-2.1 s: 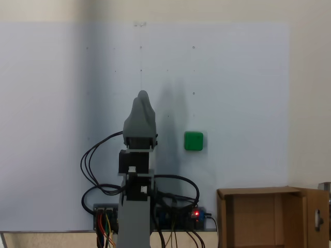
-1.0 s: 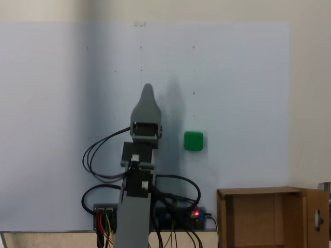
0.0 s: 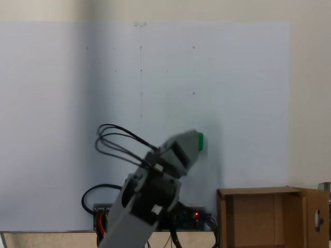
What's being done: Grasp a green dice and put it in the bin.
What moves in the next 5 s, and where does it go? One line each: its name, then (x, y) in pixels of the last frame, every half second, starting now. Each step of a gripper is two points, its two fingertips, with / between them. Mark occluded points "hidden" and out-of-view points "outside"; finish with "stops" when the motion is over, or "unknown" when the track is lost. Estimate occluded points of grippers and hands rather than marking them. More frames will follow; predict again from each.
gripper: (190, 131)/(168, 143) (203, 144)/(176, 152) (211, 148)/(183, 150) (209, 145)/(182, 147) (208, 149)/(181, 149) (211, 147)/(185, 146) (209, 144)/(184, 144) (208, 142)/(183, 141) (203, 142)/(181, 141) (199, 142)/(181, 141) (196, 141)/(184, 140)

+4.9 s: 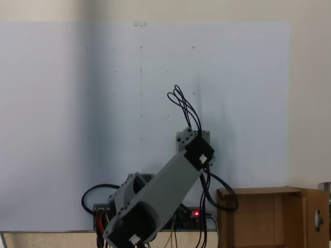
green dice: hidden hidden (210, 134) (234, 142) (266, 184) (267, 214) (274, 225) hidden hidden (260, 235) (260, 235)
gripper: (196, 140)/(184, 140) (193, 143)/(180, 143) (221, 129)/(205, 128) (247, 140)/(230, 136) (281, 185)/(264, 178) (285, 222)/(268, 216) (289, 229)/(273, 224) (311, 227)/(276, 220) (321, 145)/(279, 146) (155, 30)/(145, 62) (117, 50)/(117, 77)

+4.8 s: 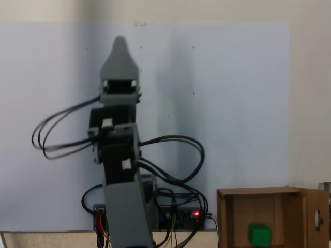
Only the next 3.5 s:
gripper: (116, 40)/(116, 70) (132, 52)/(129, 73) (135, 53)/(130, 64) (142, 63)/(137, 70) (151, 79)/(144, 84) (150, 94)/(144, 94) (148, 113)/(143, 102) (127, 126)/(131, 109)

